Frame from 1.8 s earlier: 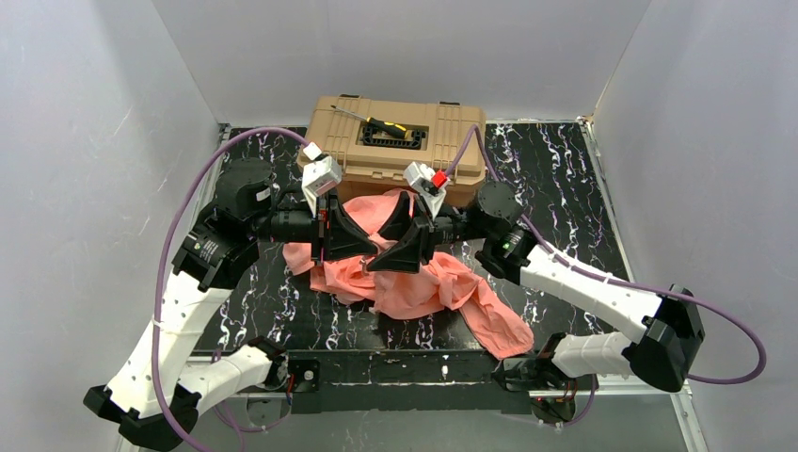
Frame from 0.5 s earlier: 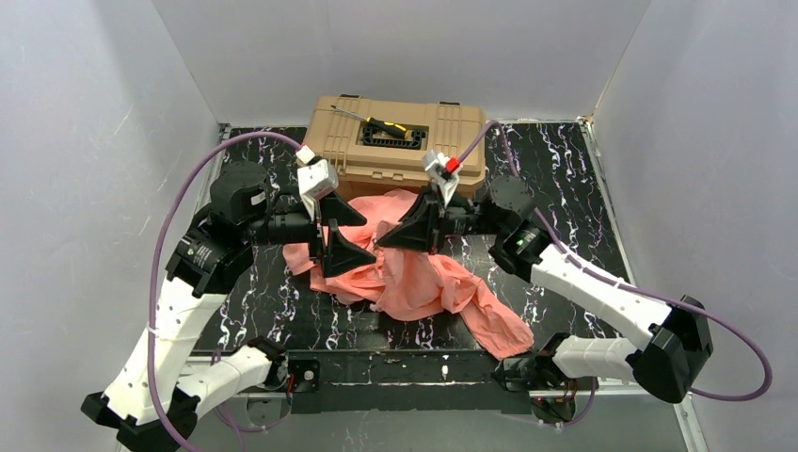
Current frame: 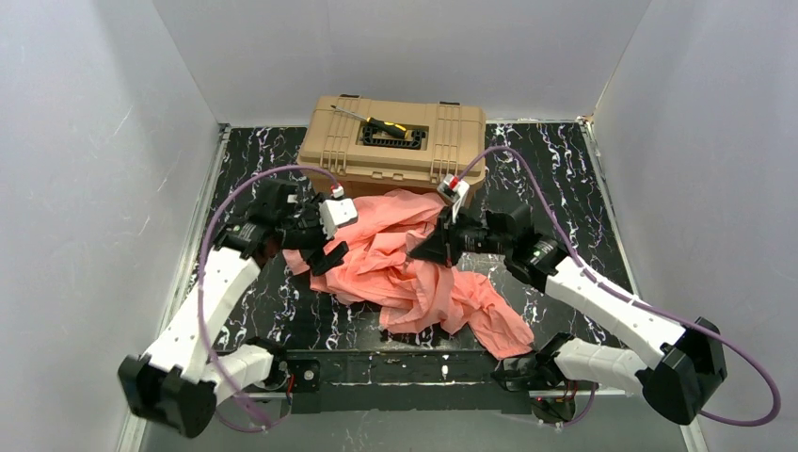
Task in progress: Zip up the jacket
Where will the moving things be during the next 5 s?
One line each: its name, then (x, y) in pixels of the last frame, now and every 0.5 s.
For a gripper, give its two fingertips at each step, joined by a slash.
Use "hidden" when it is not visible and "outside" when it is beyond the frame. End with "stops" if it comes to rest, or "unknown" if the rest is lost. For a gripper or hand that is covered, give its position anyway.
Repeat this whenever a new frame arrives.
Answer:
salmon pink jacket: (409, 268) (409, 268) (403, 265) (408, 269) (423, 279) (424, 280) (424, 281) (421, 274) (415, 260) (416, 261) (420, 267)
robot's left gripper: (330, 230)/(343, 262) (316, 245)/(320, 277) (308, 219)/(308, 221) (356, 226)/(357, 229) (402, 235)/(410, 271) (352, 277)/(347, 318) (361, 281)/(351, 314) (348, 298)/(347, 300) (276, 188)/(277, 189) (338, 270)/(340, 273) (352, 258)/(349, 293)
robot's right gripper: (410, 253)/(410, 253) (419, 254)/(419, 254) (421, 242)/(421, 242) (427, 214)/(427, 214) (441, 205)/(441, 205) (447, 209)/(447, 209) (447, 209)/(447, 209) (443, 198)/(443, 198) (450, 163)/(450, 163) (455, 158)/(455, 158) (462, 151)/(462, 151)

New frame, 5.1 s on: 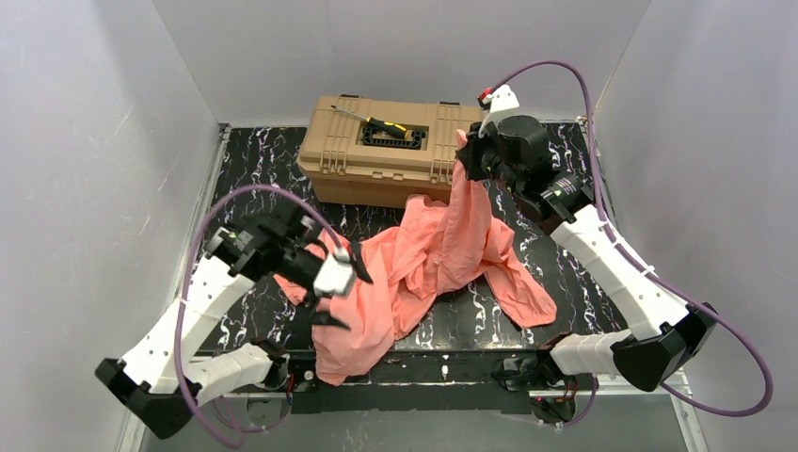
robot's left gripper: (371, 284)/(351, 329) (374, 353)/(332, 368) (369, 347)/(361, 348) (387, 256)/(386, 258) (382, 271)/(365, 303) (423, 279)/(402, 317) (429, 271)/(419, 297) (422, 280)/(413, 304) (423, 292)/(415, 309) (419, 283)/(410, 307) (415, 285)/(410, 302)
robot's right gripper: (460, 152)/(460, 152) (455, 164)/(455, 164) (451, 175)/(451, 175) (456, 181)/(456, 181) (456, 190)/(456, 190) (457, 197)/(457, 197) (465, 218)/(465, 218) (466, 219)/(466, 219) stops

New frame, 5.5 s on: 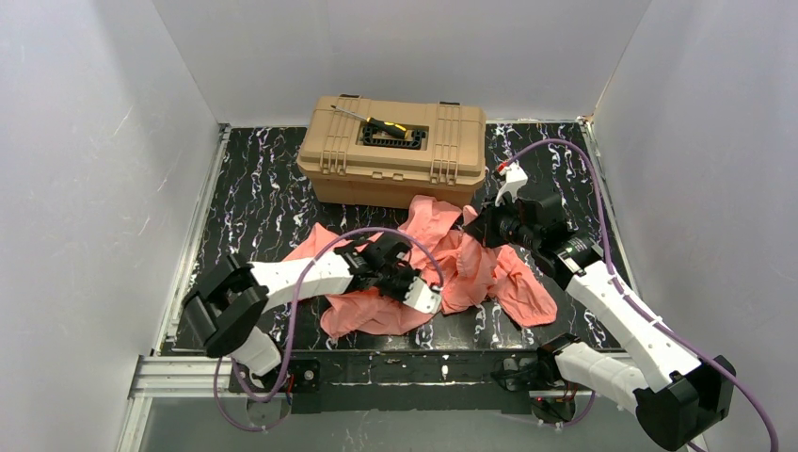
salmon pink jacket: (423, 275) (424, 271) (426, 278) (426, 287) (424, 293) stops
robot's left gripper: (412, 288)/(411, 290) (408, 228)/(408, 230) (389, 244)/(389, 244) (390, 249)/(390, 249) (388, 262)/(387, 263) (373, 288)/(358, 311) (375, 269)/(378, 301) (368, 254)/(385, 275) (369, 267)/(376, 277) (372, 268)/(373, 270) (380, 241)/(381, 243)
robot's right gripper: (466, 227)/(466, 227) (439, 226)/(439, 226) (426, 235)/(426, 235) (415, 258)/(415, 258) (414, 240)/(414, 240) (436, 232)/(436, 232) (438, 226)/(438, 226) (441, 226)/(441, 226) (442, 228)/(442, 228) (442, 227)/(442, 227) (422, 239)/(422, 239)

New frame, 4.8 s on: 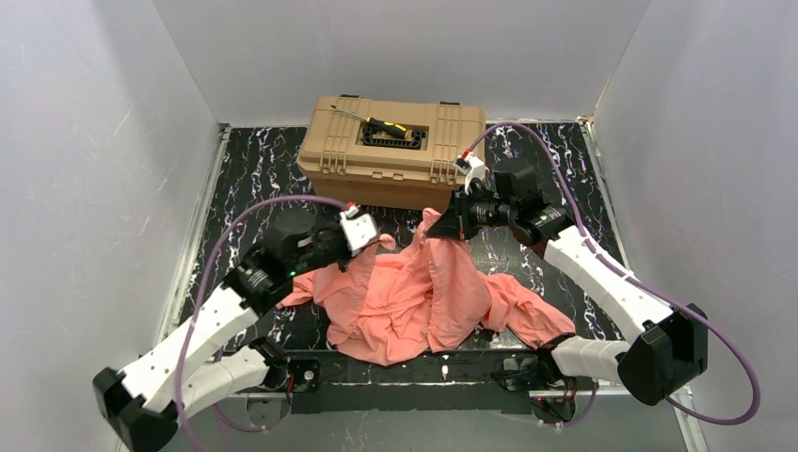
robot's left gripper: (378, 236)/(379, 239) (380, 230)/(381, 233) (374, 215)/(375, 218) stops
robot's right gripper: (427, 232)/(427, 232) (419, 242)/(419, 242) (407, 243)/(407, 243) (398, 231)/(398, 231) (396, 226)/(396, 226) (395, 224)/(395, 224) (395, 224)/(395, 224) (397, 229)/(397, 229) (394, 231)/(394, 231) (393, 225)/(393, 225) (392, 223)/(392, 223)

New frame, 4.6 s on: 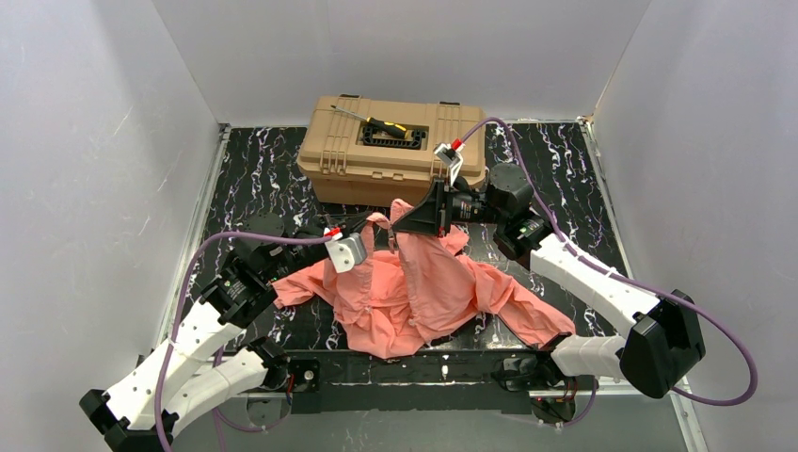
robot's left gripper: (371, 212)/(373, 215) (371, 213)/(372, 215) (371, 211)/(372, 214) (371, 211)/(372, 214) (371, 214)/(372, 217) (377, 246)/(378, 248) (388, 308)/(385, 323) (401, 300)/(394, 323) (396, 305)/(389, 321) (394, 308)/(390, 319) (389, 311)/(388, 314)
robot's right gripper: (393, 224)/(393, 224) (393, 222)/(393, 222) (395, 229)/(395, 229) (392, 229)/(392, 229) (392, 226)/(392, 226) (401, 233)/(401, 233) (418, 252)/(418, 252) (417, 253)/(417, 253) (415, 254)/(415, 254) stops

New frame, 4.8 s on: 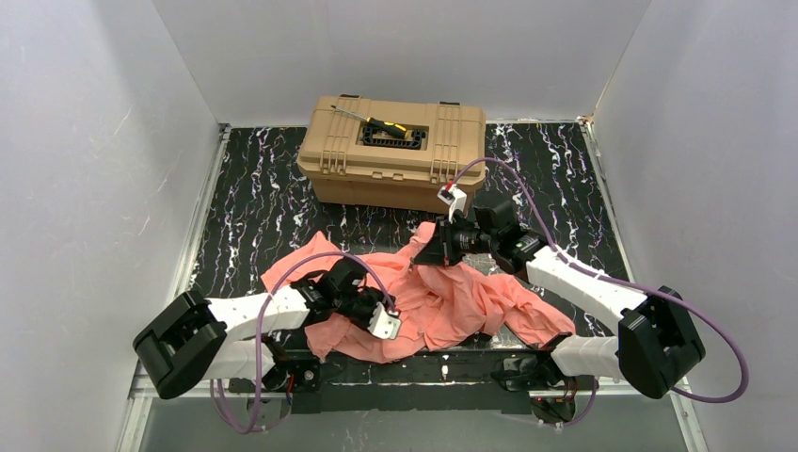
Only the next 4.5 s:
robot's left gripper: (393, 307)/(388, 322) (386, 284)/(386, 286) (382, 284)/(375, 309) (386, 278)/(386, 307) (380, 281)/(379, 294) (384, 284)/(383, 291) (385, 280)/(384, 283) (389, 251)/(388, 264) (390, 275)/(392, 304) (391, 263)/(399, 280)
robot's right gripper: (415, 259)/(415, 259) (418, 259)/(418, 259) (415, 260)/(415, 260) (414, 261)/(414, 261) (414, 263)/(414, 263) (414, 268)/(414, 268) (413, 269)/(413, 269) (412, 265)/(412, 265) (416, 272)/(416, 272) (417, 275)/(417, 275)

